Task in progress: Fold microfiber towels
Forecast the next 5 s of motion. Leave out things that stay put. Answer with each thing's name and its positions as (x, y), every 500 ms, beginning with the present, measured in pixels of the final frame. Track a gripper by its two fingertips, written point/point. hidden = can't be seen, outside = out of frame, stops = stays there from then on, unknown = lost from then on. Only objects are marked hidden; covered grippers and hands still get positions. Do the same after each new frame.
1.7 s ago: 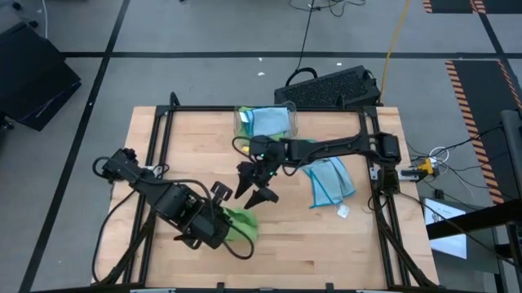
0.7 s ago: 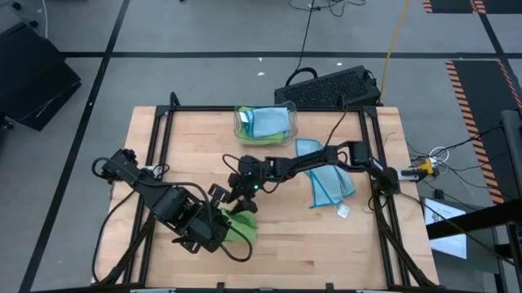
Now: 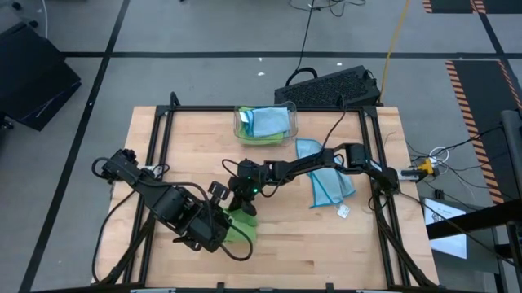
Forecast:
green microfiber towel: (237, 225) (237, 205) (241, 196) (250, 192) (273, 176) (271, 176) (272, 175) (272, 173) (273, 174) (272, 179) (270, 199)
robot's left gripper: (221, 215)/(220, 216) (219, 212)/(219, 212) (216, 206)/(217, 206) (215, 203)/(220, 214) (213, 163)/(223, 176) (253, 170)/(259, 187) (262, 174)/(264, 187) (266, 176)/(268, 188) (270, 181)/(270, 181) (261, 199)/(261, 199) (246, 195)/(246, 195)
robot's right gripper: (228, 210)/(228, 210) (239, 190)/(239, 190) (269, 171)/(269, 171) (278, 158)/(278, 158) (276, 155)/(276, 155) (276, 154)/(276, 154) (276, 154)/(276, 154) (275, 148)/(275, 148) (276, 149)/(276, 149) (283, 156)/(283, 155) (286, 180)/(286, 179)

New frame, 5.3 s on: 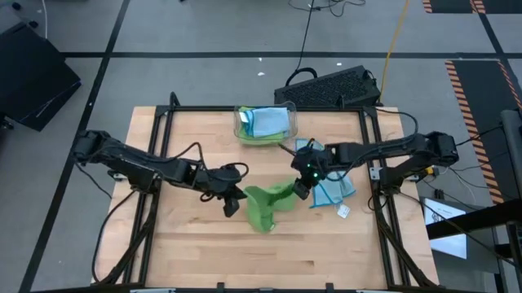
green microfiber towel: (268, 205) (268, 203) (268, 204) (268, 204) (268, 204) (268, 202) (267, 180) (265, 181) (263, 187) (263, 192) (267, 194)
robot's left gripper: (247, 196)/(247, 196) (245, 197)/(246, 197) (247, 196)/(247, 196) (248, 194)/(248, 195) (248, 194)/(248, 195) (246, 194)/(246, 194) (224, 168)/(224, 168) (223, 127)/(223, 128) (213, 184)/(213, 184) (217, 208)/(217, 208) (212, 219)/(212, 219)
robot's right gripper: (292, 191)/(294, 188) (291, 204)/(299, 200) (277, 212)/(287, 215) (269, 206)/(278, 212) (274, 212)/(275, 213) (291, 210)/(291, 210) (319, 177)/(319, 177) (309, 127)/(309, 127) (314, 183)/(314, 183) (311, 215)/(311, 214) (315, 239)/(315, 239)

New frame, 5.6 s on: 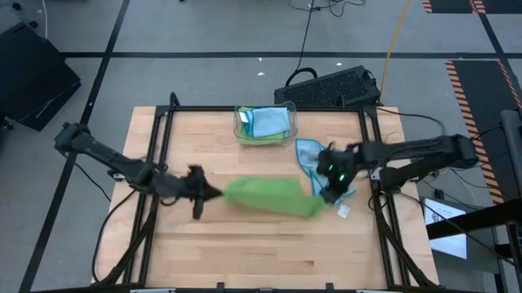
green microfiber towel: (272, 196) (261, 162) (262, 177) (258, 197) (255, 211) (253, 213) (253, 213) (247, 216) (242, 216) stops
robot's left gripper: (225, 196)/(225, 196) (207, 136)/(207, 136) (216, 181)/(216, 182) (206, 210)/(206, 211) (204, 226)/(204, 228) (204, 218)/(205, 225) (219, 194)/(220, 198) (203, 211)/(203, 211) stops
robot's right gripper: (326, 204)/(326, 204) (318, 159)/(318, 159) (316, 189)/(316, 189) (303, 215)/(303, 214) (303, 221)/(304, 217) (294, 187)/(301, 185) (281, 189)/(285, 188) (287, 187)/(289, 186) (277, 186)/(277, 186) (273, 188)/(273, 188) (273, 185)/(273, 185)

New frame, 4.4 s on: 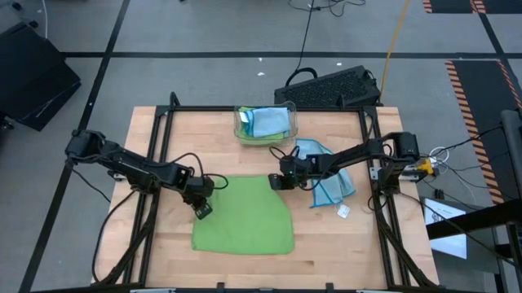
robot's left gripper: (204, 208)/(204, 208) (204, 207)/(204, 208) (204, 207)/(204, 208) (204, 207)/(204, 208) (202, 210)/(203, 210) (203, 210)/(203, 211) (212, 205)/(214, 206) (219, 211)/(220, 213) stops
robot's right gripper: (273, 188)/(273, 188) (273, 185)/(273, 185) (273, 184)/(273, 184) (276, 189)/(276, 189) (281, 183)/(281, 183) (283, 175)/(283, 175) (284, 176)/(284, 176) (285, 182)/(285, 182) (293, 179)/(293, 179) (285, 178)/(285, 178) (288, 177)/(288, 177)

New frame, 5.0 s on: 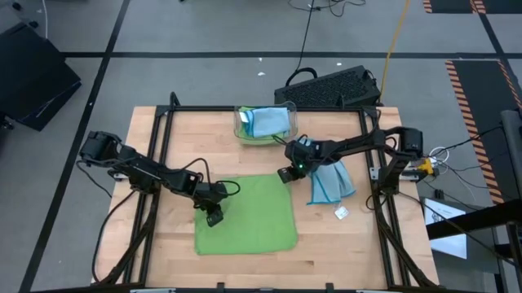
robot's left gripper: (220, 213)/(220, 215) (220, 213)/(221, 215) (223, 212)/(223, 214) (211, 228)/(211, 230) (224, 238)/(225, 240) (209, 190)/(211, 192) (208, 184)/(211, 186) (211, 192)/(218, 195) (231, 179)/(234, 181) (197, 186)/(208, 187) (213, 172)/(219, 175)
robot's right gripper: (288, 177)/(288, 177) (288, 175)/(288, 175) (289, 181)/(289, 181) (293, 195)/(293, 195) (269, 198)/(269, 198) (251, 215)/(251, 215) (247, 211)/(247, 211) (256, 204)/(256, 204) (265, 205)/(265, 205) stops

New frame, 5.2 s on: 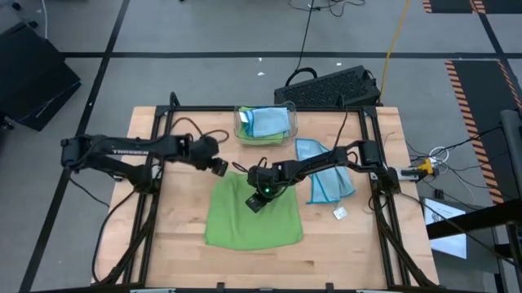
robot's left gripper: (216, 164)/(224, 168) (225, 153)/(226, 164) (227, 156)/(232, 162) (226, 171)/(234, 174) (198, 176)/(205, 180) (204, 171)/(211, 176) (202, 189)/(209, 193) (202, 181)/(208, 187) (209, 182)/(213, 190) (210, 171)/(216, 177) (205, 168)/(212, 171)
robot's right gripper: (266, 207)/(266, 207) (263, 205)/(263, 205) (263, 204)/(263, 204) (263, 204)/(263, 204) (262, 203)/(262, 203) (271, 203)/(271, 203) stops

